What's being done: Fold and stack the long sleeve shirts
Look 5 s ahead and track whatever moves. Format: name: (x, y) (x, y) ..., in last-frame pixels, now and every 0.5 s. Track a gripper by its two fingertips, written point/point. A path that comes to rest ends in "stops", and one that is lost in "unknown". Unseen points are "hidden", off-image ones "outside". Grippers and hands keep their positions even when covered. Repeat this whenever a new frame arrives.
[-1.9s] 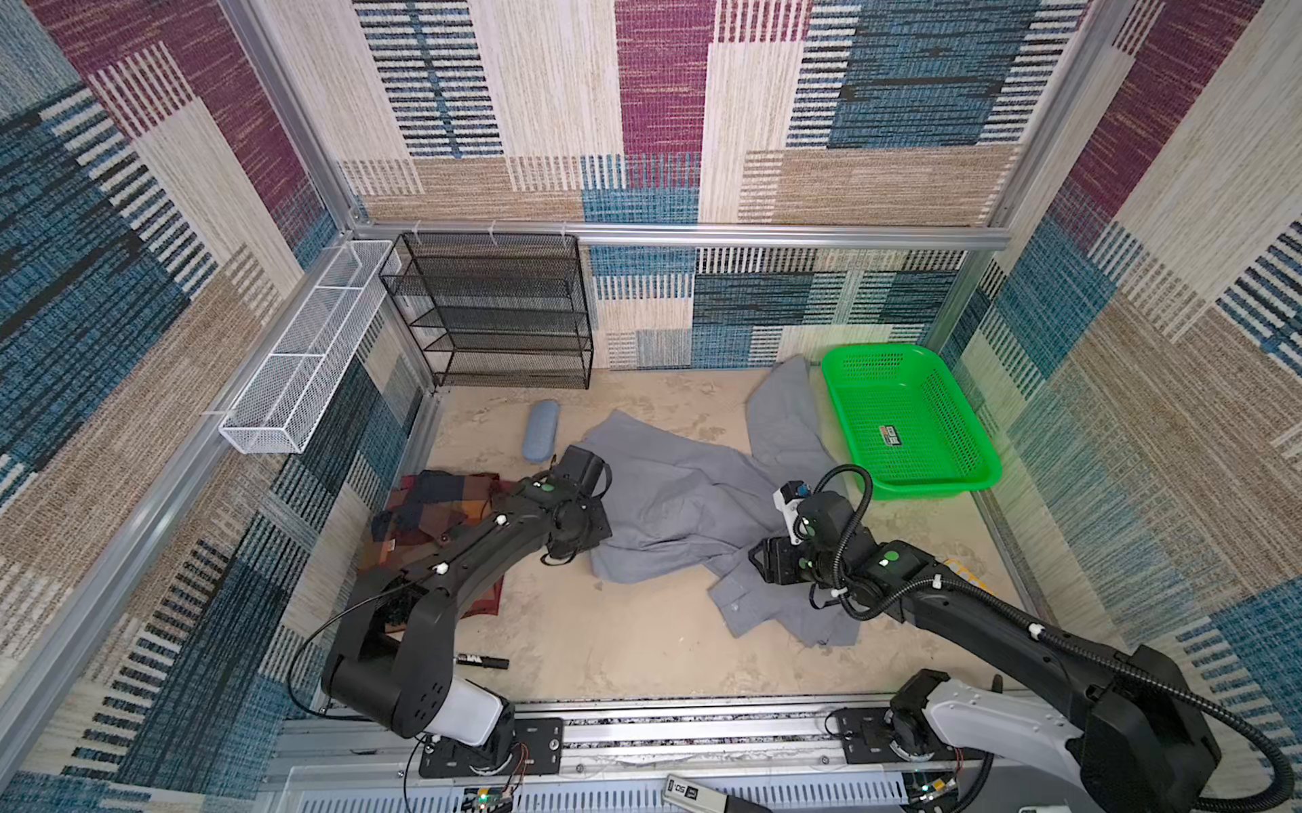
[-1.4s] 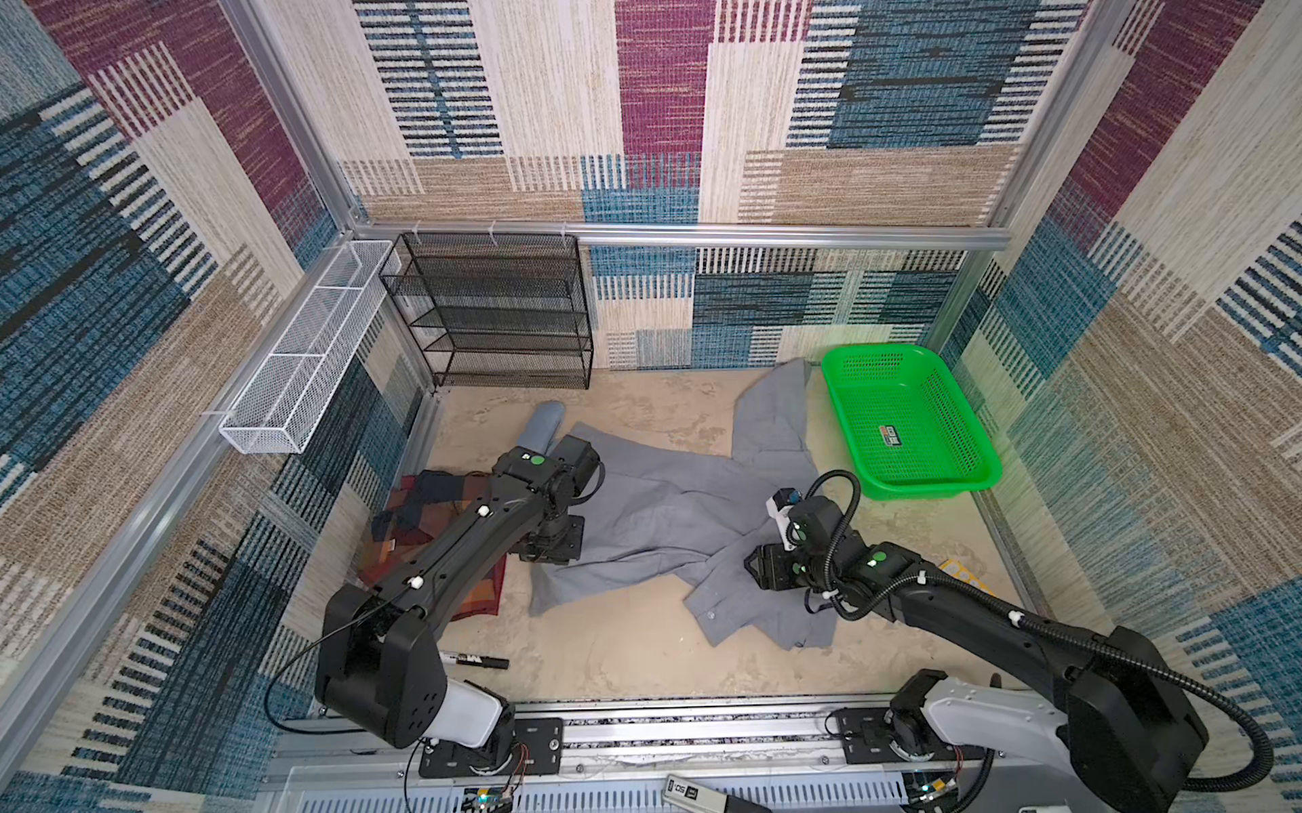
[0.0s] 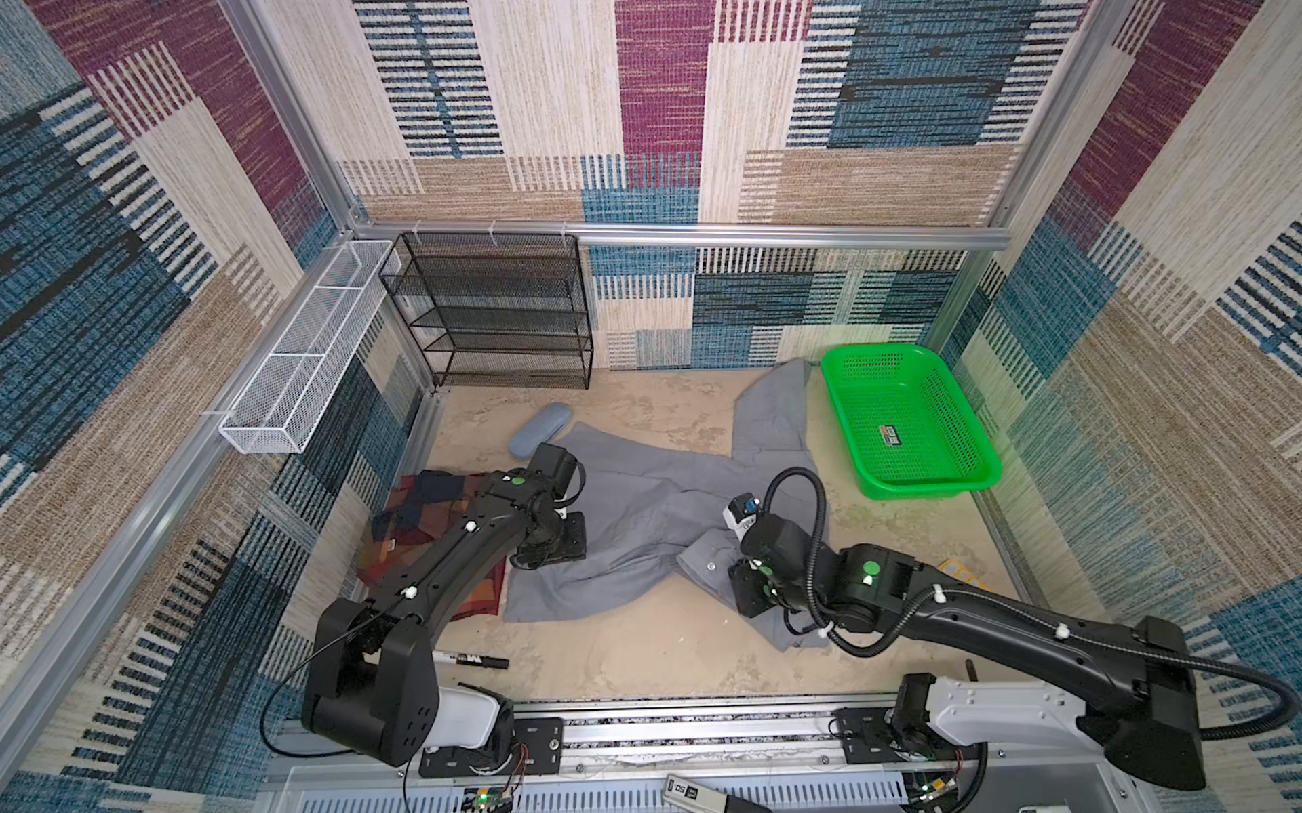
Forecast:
robot's left gripper: (556, 557)/(581, 553) (540, 551)/(566, 544) (531, 550)/(557, 541) (537, 544)/(562, 536) (543, 548)/(567, 539) (548, 553)/(571, 543) (552, 561)/(575, 550) (543, 603)/(568, 587) (534, 617)/(560, 600) (538, 617)/(558, 604) (557, 595)/(559, 594)
robot's right gripper: (730, 573)/(732, 572) (748, 562)/(749, 560) (663, 667)/(664, 665) (694, 578)/(726, 569) (768, 525)/(798, 533) (757, 454)/(782, 462) (761, 441)/(792, 449) (678, 557)/(712, 542) (632, 674)/(661, 633) (632, 720)/(655, 670) (635, 729)/(655, 681)

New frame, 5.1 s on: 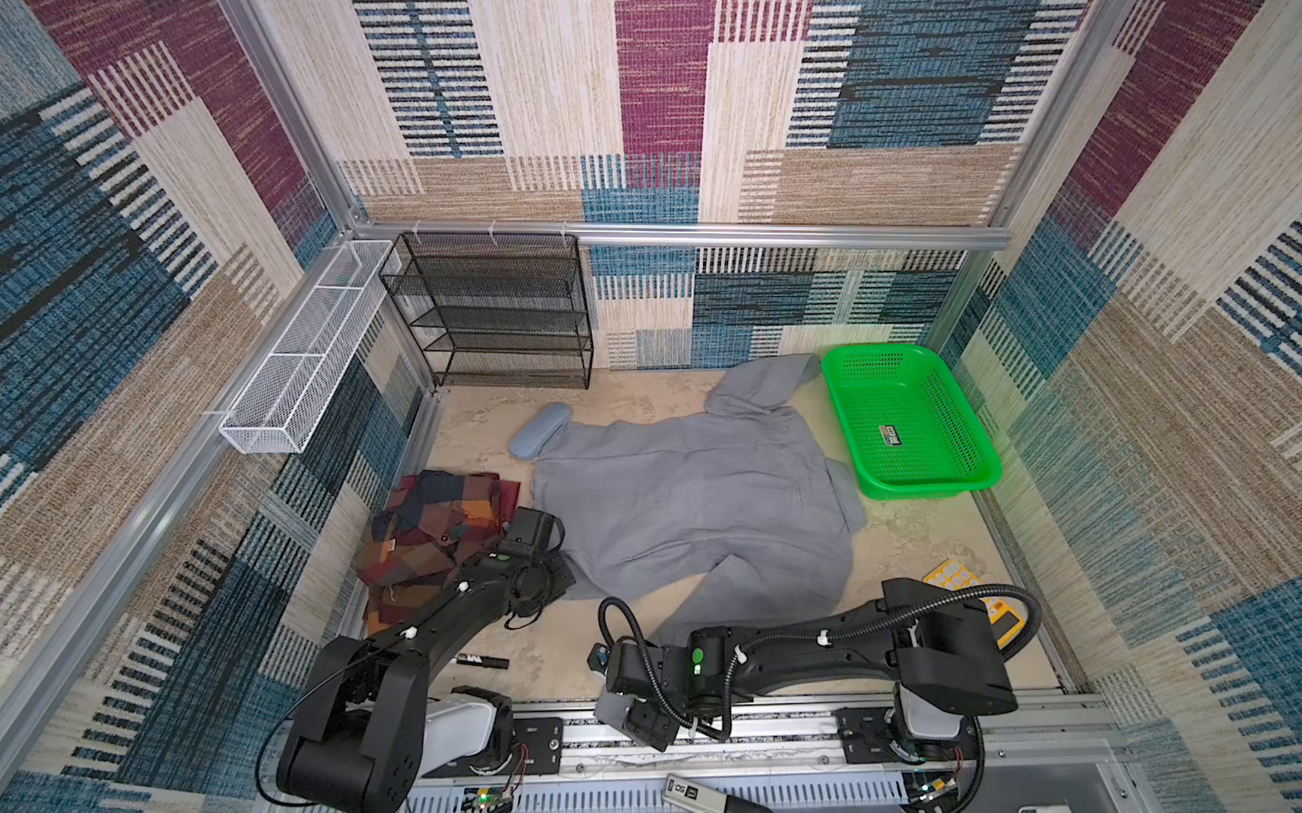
robot's left gripper: (559, 593)/(560, 592) (557, 600)/(558, 599) (544, 597)/(545, 596) (509, 602)/(510, 601) (494, 597)/(496, 596) (503, 585)/(505, 584) (512, 567)/(513, 566) (514, 570)/(515, 569) (486, 587)/(526, 567) (497, 590)/(545, 561) (517, 628)/(564, 595)
robot's right gripper: (635, 730)/(653, 683) (639, 715)/(641, 708) (648, 688)/(649, 686) (740, 571)/(741, 569) (824, 467)/(826, 466) (819, 387)/(821, 386) (785, 323)/(787, 322) (758, 341)/(760, 340) (763, 379)/(765, 379) (747, 380)/(779, 371) (740, 500)/(775, 495)

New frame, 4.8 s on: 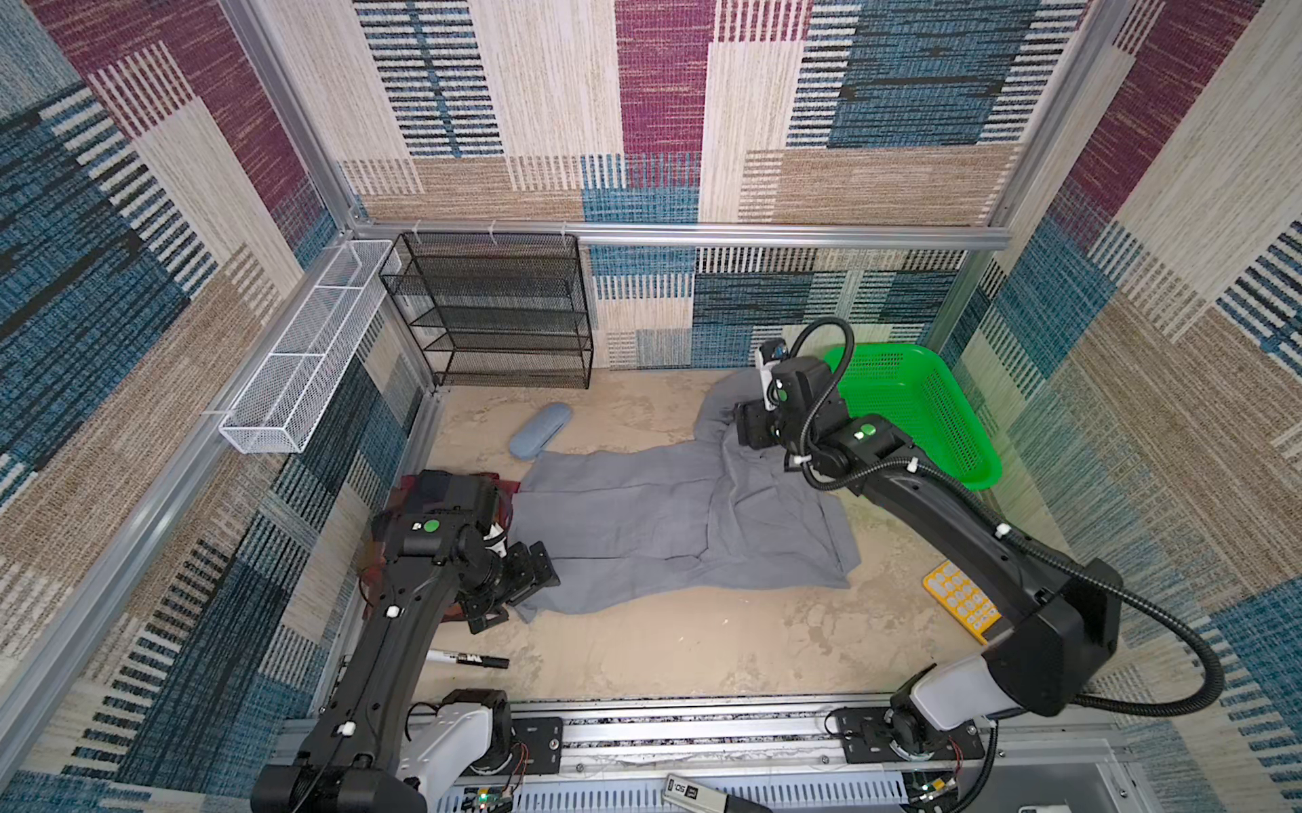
robot's left gripper: (509, 615)/(557, 582) (526, 621)/(571, 590) (539, 623)/(584, 595) (555, 628)/(582, 611) (567, 617)/(569, 616) (556, 614)/(557, 613) (536, 649)/(548, 642) (546, 632)/(567, 617) (568, 608)/(589, 598) (555, 567)/(578, 557) (565, 580)/(587, 570)
robot's right gripper: (735, 412)/(775, 404) (760, 553)/(793, 555) (803, 534)/(834, 546) (799, 518)/(829, 527) (792, 532)/(823, 541) (786, 529)/(815, 538) (785, 523)/(814, 532) (769, 512)/(801, 517) (754, 545)/(785, 550) (767, 589)/(798, 597) (773, 613)/(801, 621)

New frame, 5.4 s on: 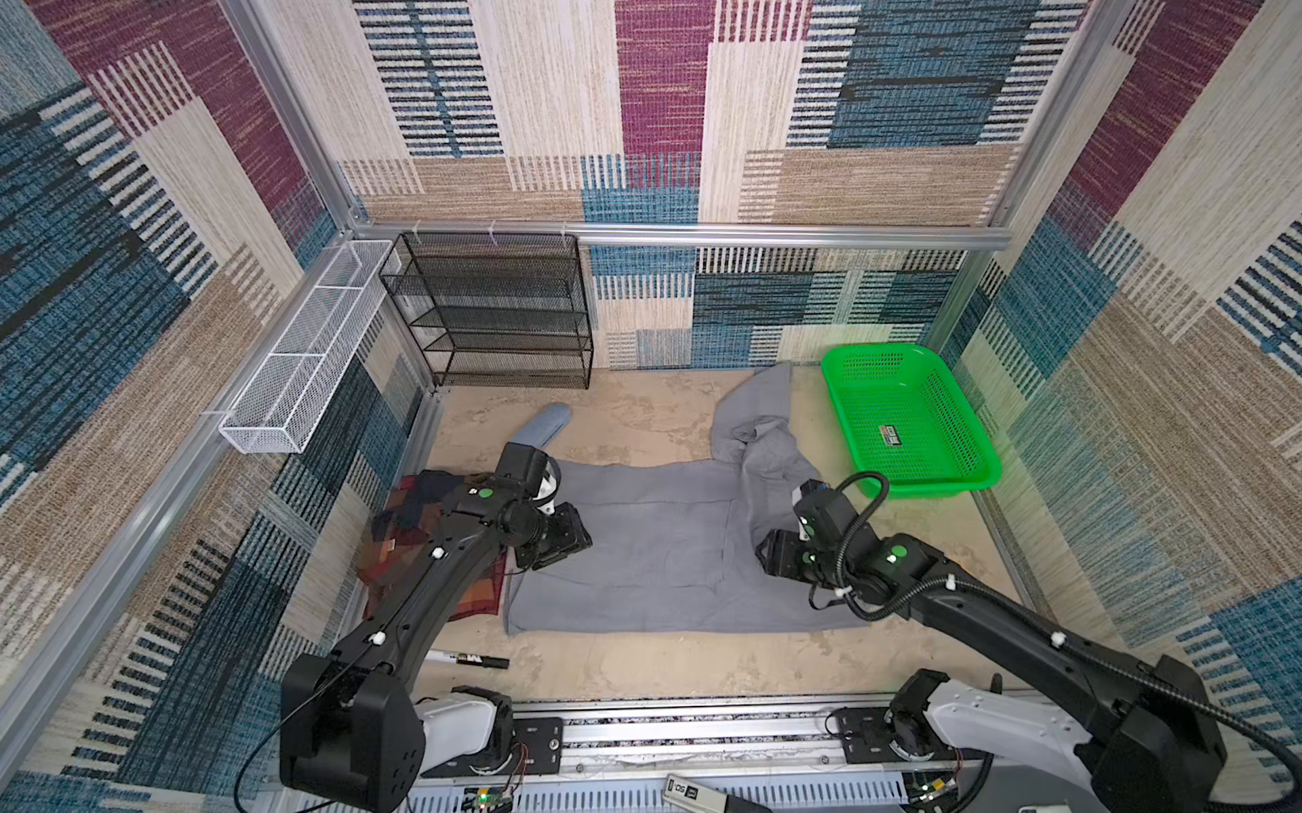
robot's left gripper: (567, 553)/(591, 542) (547, 527)/(586, 517) (542, 532)/(584, 522) (542, 532)/(585, 521) (542, 533)/(584, 522) (543, 532)/(584, 521) (542, 532)/(583, 520) (542, 530)/(582, 518) (542, 523)/(582, 511) (539, 519)/(578, 508) (530, 515)/(571, 504)
robot's right gripper: (757, 550)/(790, 557) (741, 422)/(772, 427) (753, 419)/(782, 424) (763, 441)/(787, 444) (751, 413)/(778, 417) (754, 438)/(775, 440) (763, 439)/(764, 439) (769, 411)/(770, 411) (791, 406)/(792, 406) (791, 458)/(791, 458) (686, 545)/(687, 545)

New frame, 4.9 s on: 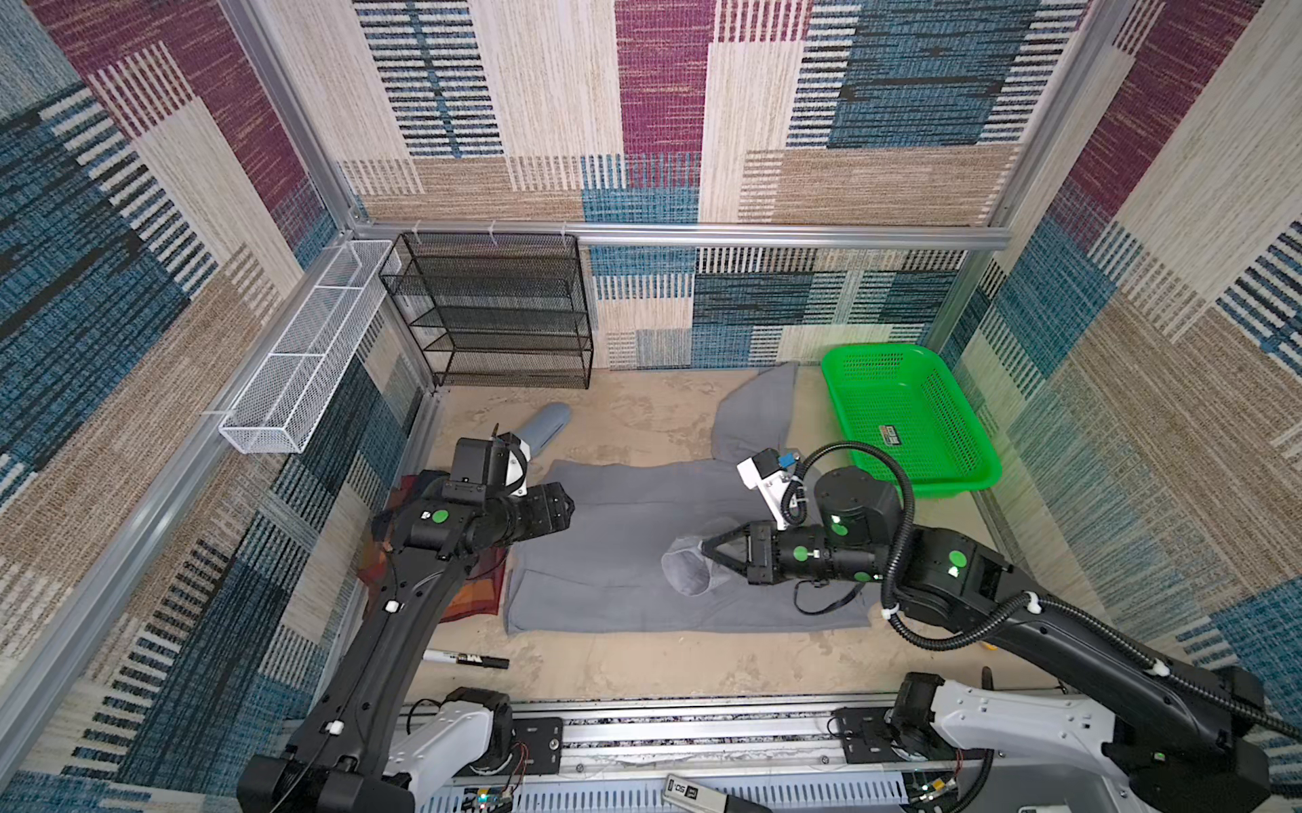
robot's left gripper: (533, 516)/(573, 505) (504, 512)/(547, 500) (467, 524)/(515, 509) (460, 526)/(509, 510) (473, 526)/(522, 511) (552, 568)/(591, 551) (561, 542)/(601, 523) (549, 477)/(592, 461) (538, 471)/(578, 461) (539, 473)/(575, 466) (541, 472)/(569, 468)
robot's right gripper: (704, 547)/(705, 546) (611, 536)/(612, 536) (559, 552)/(560, 552) (535, 563)/(540, 562) (562, 549)/(590, 541) (720, 567)/(747, 573) (740, 569)/(764, 579) (745, 435)/(781, 444) (761, 393)/(796, 402) (771, 385)/(803, 392) (771, 393)/(794, 398)

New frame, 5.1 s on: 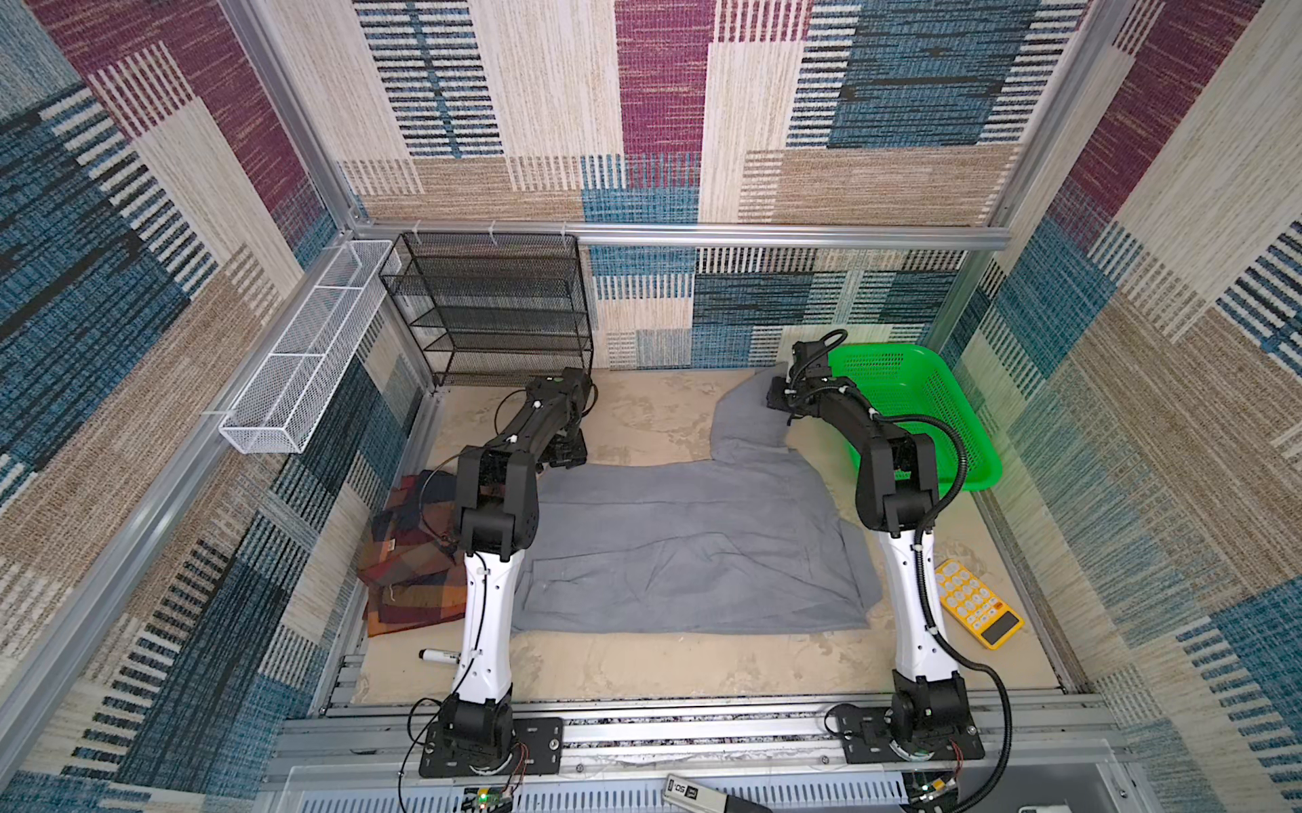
grey long sleeve shirt: (698, 533) (692, 528) (692, 528) (694, 526) (694, 518) (696, 510) stops
robot's left gripper: (540, 471)/(567, 467) (546, 471)/(559, 469) (539, 468)/(574, 462) (537, 464)/(571, 460) (535, 463)/(562, 460) (537, 461)/(565, 459) (574, 471)/(606, 465) (550, 449)/(586, 444) (557, 454)/(586, 449) (572, 449)/(575, 449) (561, 462)/(562, 462)
robot's right gripper: (770, 394)/(787, 398) (771, 398)/(772, 398) (780, 394)/(781, 394) (778, 376)/(779, 376) (778, 356)/(779, 356) (796, 343)/(797, 343) (825, 348)/(826, 348) (809, 353)/(810, 354) stops

